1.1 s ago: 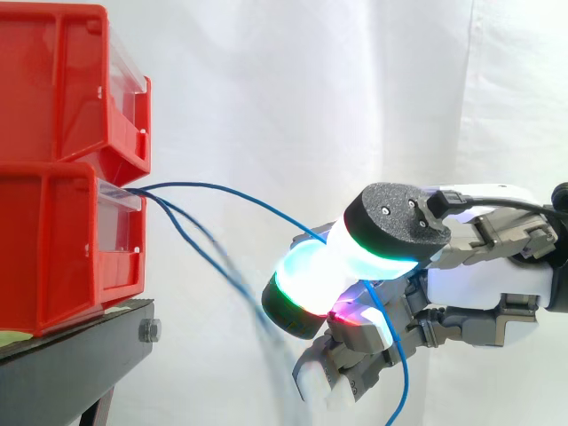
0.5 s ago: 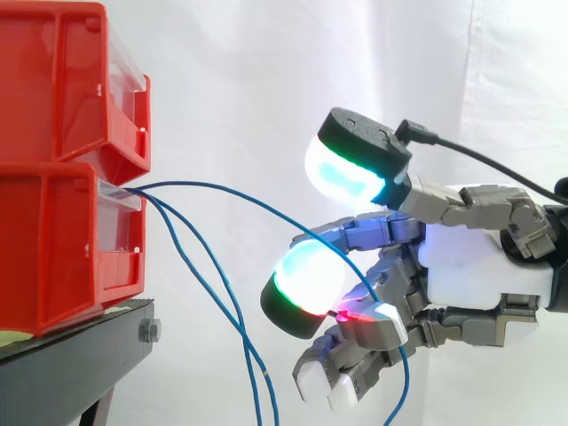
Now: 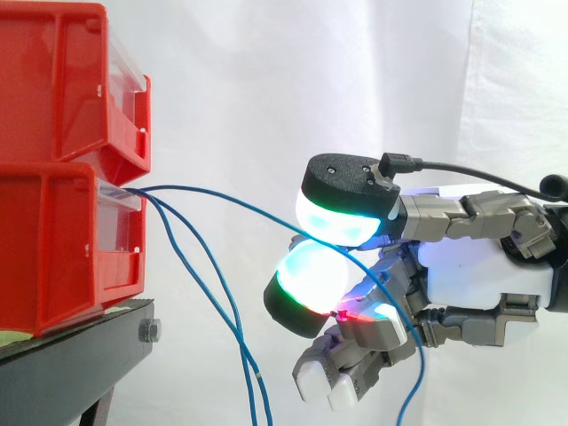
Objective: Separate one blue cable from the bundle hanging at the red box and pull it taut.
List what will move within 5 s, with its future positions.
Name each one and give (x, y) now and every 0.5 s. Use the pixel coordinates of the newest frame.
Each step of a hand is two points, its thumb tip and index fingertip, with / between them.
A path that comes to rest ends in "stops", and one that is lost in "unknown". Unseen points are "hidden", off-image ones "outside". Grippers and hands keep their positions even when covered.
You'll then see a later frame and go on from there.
blue cable: (318, 241) (317, 243) (318, 238) (326, 205) (329, 181) (332, 163) (337, 181) (342, 222) stops
five-fingered robot hand: (319, 228)/(320, 257) (320, 231)/(320, 259) (323, 227)/(321, 254) (331, 194)/(326, 221) (339, 174)/(331, 197) (345, 158)/(337, 179) (349, 176)/(343, 196) (358, 217)/(353, 239) stops

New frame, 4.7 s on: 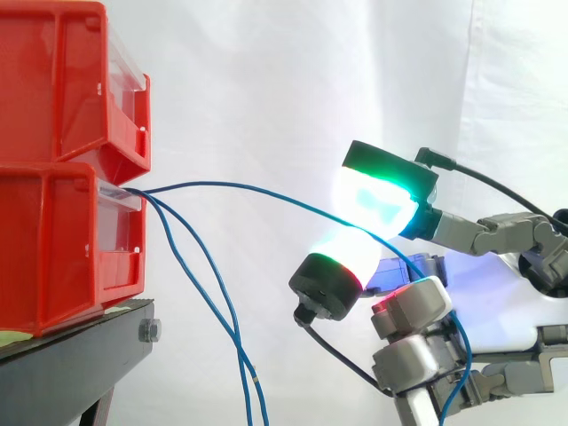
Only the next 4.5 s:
robot's hand: (430, 260) (435, 259) (452, 255) (480, 252) stops

